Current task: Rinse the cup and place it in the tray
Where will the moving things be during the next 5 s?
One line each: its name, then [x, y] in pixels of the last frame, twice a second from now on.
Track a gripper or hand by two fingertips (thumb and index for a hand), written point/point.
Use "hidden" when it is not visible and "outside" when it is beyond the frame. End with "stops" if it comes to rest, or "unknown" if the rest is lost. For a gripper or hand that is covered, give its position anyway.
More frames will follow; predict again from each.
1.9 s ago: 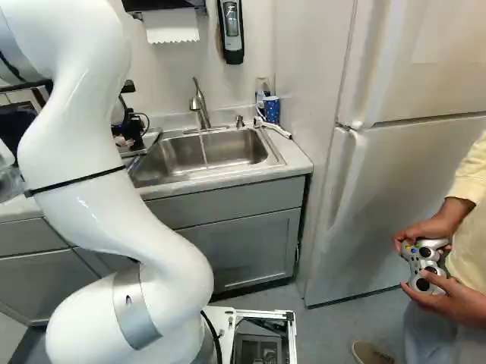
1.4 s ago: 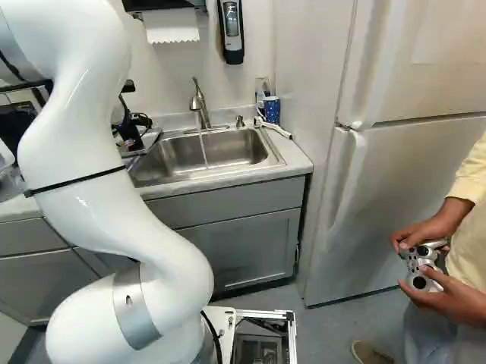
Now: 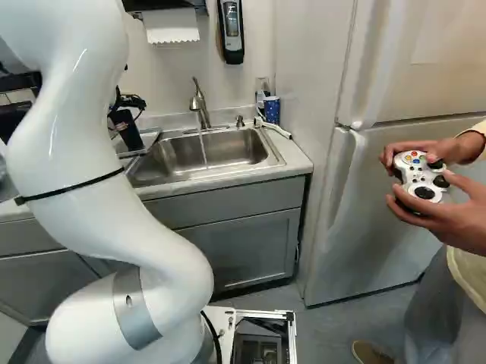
silver game controller: [421, 177] [427, 168] [430, 168] [429, 168] [428, 170] [426, 171] [424, 173] [423, 175] [421, 184] [420, 190] [420, 193]
robot gripper: [107, 125]/[133, 118] [102, 116]/[134, 109] [99, 103]/[139, 98] [104, 91]/[147, 87] [114, 86]/[157, 82] [128, 85]/[171, 81] [142, 83]/[185, 79] [156, 82]/[198, 78] [162, 77]/[204, 74] [158, 73]/[201, 69] [152, 71]/[195, 67]
hand on the left: [430, 159]/[388, 167] [441, 150]/[394, 157] [445, 149]/[397, 156] [443, 146]/[398, 157] [441, 147]/[398, 158] [438, 148]/[395, 160] [434, 150]/[393, 161] [431, 153]/[392, 163] [426, 159]/[387, 168] [424, 164]/[383, 172] [425, 168]/[383, 175]
hand on the right: [445, 174]/[394, 187] [456, 162]/[401, 176] [457, 160]/[402, 176] [455, 160]/[402, 177] [453, 161]/[400, 177] [450, 163]/[397, 178] [446, 165]/[394, 180] [441, 170]/[390, 183] [432, 185]/[384, 191] [429, 199]/[381, 197] [433, 199]/[381, 201]

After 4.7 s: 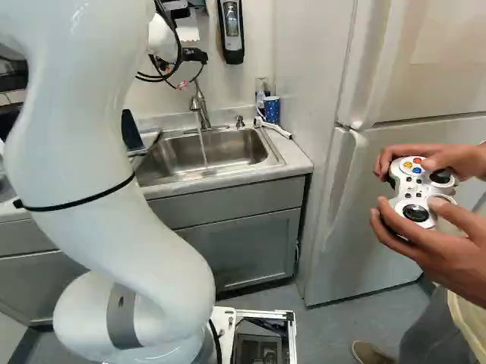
silver game controller: [420, 191] [421, 194] [420, 196] [422, 197] [422, 196] [419, 195] [416, 194] [414, 194] [418, 196] [421, 203] [424, 211]
robot gripper: [156, 71]/[199, 67] [150, 71]/[193, 67] [149, 73]/[192, 70] [147, 76]/[191, 73] [148, 77]/[191, 75] [148, 79]/[192, 77] [148, 82]/[193, 79] [149, 85]/[195, 81] [145, 85]/[191, 80] [146, 96]/[190, 90] [146, 107]/[190, 100]
hand on the left: [424, 165]/[382, 174] [426, 171]/[384, 177] [426, 172]/[383, 178] [428, 172]/[384, 178] [429, 165]/[384, 177] [428, 168]/[381, 175] [424, 169]/[379, 175] [414, 168]/[379, 174] [420, 167]/[382, 176] [424, 175]/[385, 182] [429, 183]/[387, 189]
hand on the right: [430, 202]/[380, 199] [435, 198]/[381, 202] [431, 204]/[380, 204] [439, 198]/[382, 205] [443, 196]/[381, 202] [449, 195]/[378, 201] [442, 192]/[375, 200] [438, 197]/[373, 199] [448, 202]/[377, 200] [450, 206]/[380, 209] [453, 210]/[383, 217]

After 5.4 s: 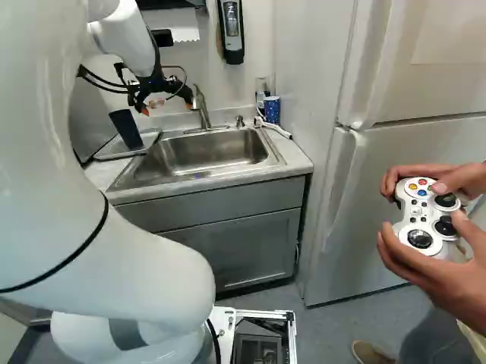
dark blue cup: [127, 130] [127, 130] [127, 130] [128, 129] [131, 127] [144, 123] [158, 119] [179, 113] [193, 109] [196, 107] [196, 106]
metal faucet handle: [197, 89] [197, 89] [197, 89] [198, 88] [199, 88] [209, 86] [218, 84] [237, 81] [247, 80] stops
silver game controller: [427, 217] [428, 222] [430, 227] [428, 217] [424, 198] [420, 189] [416, 179] [428, 177] [422, 170] [399, 159] [407, 184]
robot gripper: [147, 115]/[190, 108] [153, 116]/[196, 109] [159, 117]/[202, 110] stops
hand on the left: [432, 189]/[390, 193] [429, 195]/[394, 203] [426, 201]/[399, 212] [424, 194]/[400, 206] [421, 180]/[398, 190] [417, 172]/[396, 182] [412, 165]/[394, 175] [426, 162]/[407, 174] [413, 155]/[403, 167] [388, 149]/[384, 158] [395, 175]/[390, 183]
hand on the right: [455, 214]/[386, 224] [450, 219]/[390, 233] [445, 225]/[394, 243] [441, 215]/[396, 234] [437, 196]/[396, 214] [432, 186]/[394, 204] [426, 176]/[391, 195] [439, 175]/[402, 192] [430, 167]/[396, 184] [402, 155]/[375, 173] [407, 176]/[389, 200]

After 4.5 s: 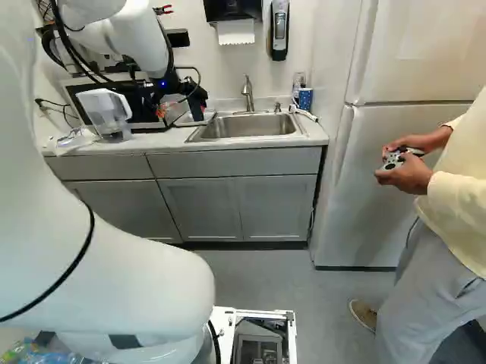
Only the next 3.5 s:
silver game controller: [399, 159] [407, 184] [417, 208] [431, 230] hidden hidden hidden hidden
robot gripper: [162, 117]/[204, 110] [163, 118]/[204, 111] [166, 122]/[207, 115] [173, 130]/[212, 122] [179, 139]/[218, 133] [186, 149]/[224, 144] [192, 162]/[229, 155] [197, 172]/[233, 165]
hand on the left: [388, 149]/[384, 158] [395, 175]/[390, 183] [403, 198]/[397, 202] [413, 216]/[405, 211] outside outside outside outside
hand on the right: [402, 155]/[375, 173] [407, 176]/[389, 200] [409, 189]/[398, 216] outside outside outside outside outside

